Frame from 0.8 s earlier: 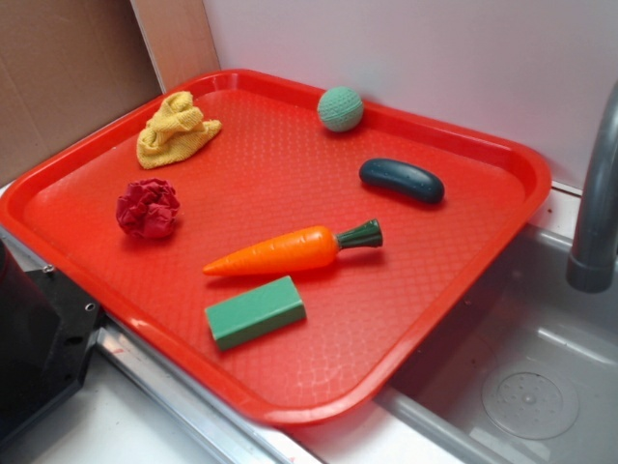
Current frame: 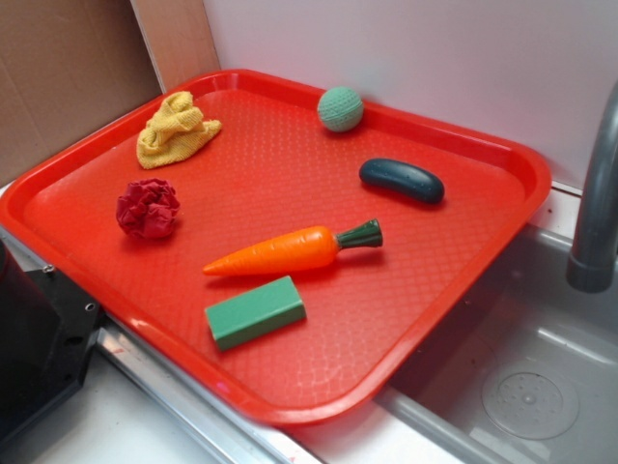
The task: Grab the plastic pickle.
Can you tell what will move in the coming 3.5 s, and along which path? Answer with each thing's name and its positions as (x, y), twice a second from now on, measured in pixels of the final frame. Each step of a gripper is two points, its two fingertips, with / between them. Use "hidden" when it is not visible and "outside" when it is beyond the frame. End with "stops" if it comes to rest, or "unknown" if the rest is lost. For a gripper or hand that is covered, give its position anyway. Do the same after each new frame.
dark green plastic pickle: (402, 180) (402, 180) (402, 180) (402, 180) (402, 180) (404, 186) (383, 190) (310, 84)
robot's right gripper: outside outside/(190, 15) (345, 38)/(315, 82) (413, 104)/(373, 145) (414, 161)/(381, 197) (419, 190)/(394, 222) (402, 186)/(385, 215) (300, 79)/(308, 103)

